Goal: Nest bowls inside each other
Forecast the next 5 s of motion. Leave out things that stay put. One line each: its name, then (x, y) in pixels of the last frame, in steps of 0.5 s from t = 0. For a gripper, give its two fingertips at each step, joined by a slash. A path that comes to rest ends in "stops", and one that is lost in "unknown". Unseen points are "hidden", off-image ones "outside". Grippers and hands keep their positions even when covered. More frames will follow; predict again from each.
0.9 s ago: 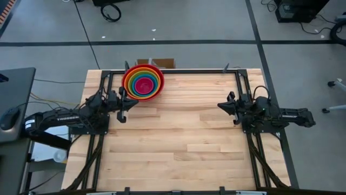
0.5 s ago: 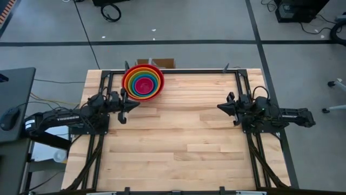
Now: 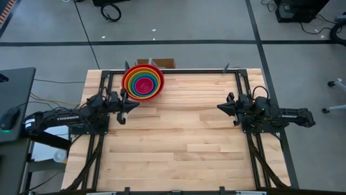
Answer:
robot's left gripper: (140, 104)/(140, 104) (135, 101)/(135, 101) (133, 104)/(133, 104) (133, 109)/(133, 109) (132, 103)/(132, 103) (135, 109)/(135, 109) (136, 110)/(136, 110) (135, 114)/(135, 114) stops

